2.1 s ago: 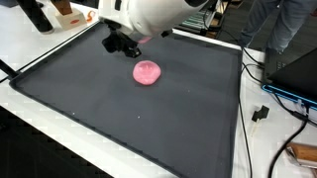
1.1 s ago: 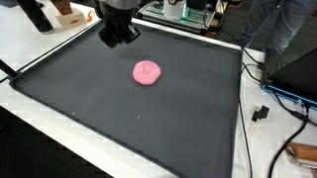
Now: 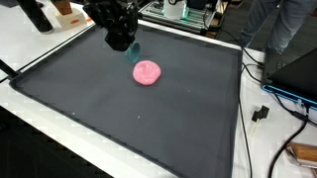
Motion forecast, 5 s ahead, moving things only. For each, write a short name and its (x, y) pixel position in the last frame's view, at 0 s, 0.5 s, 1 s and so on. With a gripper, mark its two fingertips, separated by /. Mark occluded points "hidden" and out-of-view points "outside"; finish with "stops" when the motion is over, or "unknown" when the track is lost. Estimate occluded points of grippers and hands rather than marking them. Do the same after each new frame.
teal measuring scoop: (131, 48) (137, 53) (144, 55) (149, 56) (152, 56) (154, 57) (155, 59) (155, 59) (155, 58) (152, 53) (147, 46)
gripper: (118, 39)/(131, 41) (123, 45)/(135, 44) (129, 49)/(140, 45) (134, 51)/(145, 45) (137, 52)/(148, 46) (139, 54)/(149, 47) (141, 56)/(150, 50) (141, 56)/(150, 50) (141, 56)/(150, 49) (138, 50)/(147, 44) (132, 39)/(144, 34)

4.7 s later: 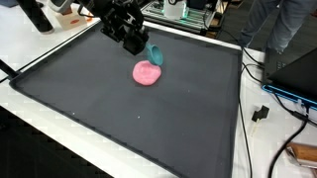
teal measuring scoop: (152, 51) (145, 44) (141, 36) (137, 30) (137, 25) (137, 23) (141, 26) (146, 29) (150, 29) (151, 33) (143, 48)
gripper: (136, 47)/(146, 41) (130, 36)/(143, 32) (127, 24)/(141, 23) (125, 13)/(141, 14) (124, 6)/(141, 9) (124, 5)/(141, 8) (127, 7)/(144, 9) (130, 16)/(146, 11) (134, 21)/(145, 10) (135, 28)/(143, 16) (126, 46)/(134, 36)

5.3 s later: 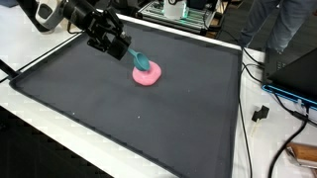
teal measuring scoop: (137, 58) (137, 66) (136, 69) (135, 70) (135, 70) (135, 70) (135, 69) (136, 69) (137, 68) (139, 67) (139, 59)
gripper: (122, 54)/(130, 45) (123, 63)/(130, 56) (121, 66)/(128, 60) (120, 66)/(126, 61) (119, 66)/(125, 62) (119, 66)/(125, 62) (120, 66)/(126, 62) (121, 66)/(126, 61) (122, 65)/(128, 60) (125, 64)/(132, 59) (127, 57)/(136, 52)

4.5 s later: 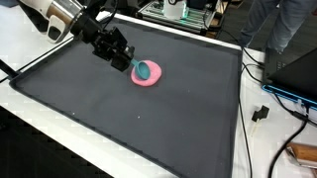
teal measuring scoop: (139, 67) (139, 58) (140, 50) (139, 39) (139, 31) (138, 28) (137, 27) (133, 32) (128, 42) (126, 40) (124, 38)
gripper: (125, 63)/(132, 58) (127, 57)/(136, 51) (125, 44)/(136, 40) (125, 28)/(140, 25) (126, 15)/(144, 13) (127, 9)/(145, 9) (127, 7)/(145, 9) (123, 11)/(142, 16) (122, 22)/(137, 33) (118, 20)/(128, 35) (123, 17)/(131, 32)

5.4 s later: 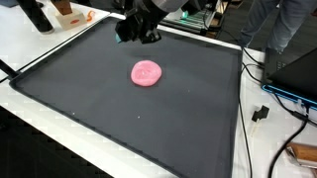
teal measuring scoop: (122, 36) (124, 41) hidden hidden hidden hidden hidden hidden (133, 36) (132, 34) (136, 34)
gripper: (125, 24)/(133, 39) (127, 31)/(134, 45) (128, 35)/(135, 48) (127, 38)/(134, 50) (125, 38)/(132, 50) (123, 37)/(132, 49) (122, 35)/(132, 46) (121, 30)/(132, 41) (122, 20)/(134, 29) (121, 17)/(133, 25) (123, 18)/(135, 26)

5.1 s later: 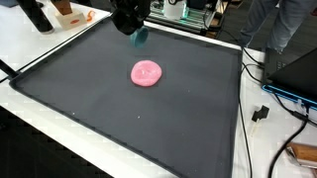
teal measuring scoop: (137, 35) (143, 36) (147, 40) (151, 45) (153, 49) (154, 50) (155, 51) (154, 52) (152, 52) (148, 51) (142, 49)
gripper: (125, 19)/(138, 26) (126, 24)/(139, 24) (129, 33)/(140, 29) (134, 41)/(144, 36) (136, 44)/(146, 39) (138, 46)/(147, 41) (137, 48)/(146, 43) (138, 50)/(146, 45) (136, 49)/(144, 45) (132, 47)/(140, 44) (124, 43)/(133, 42)

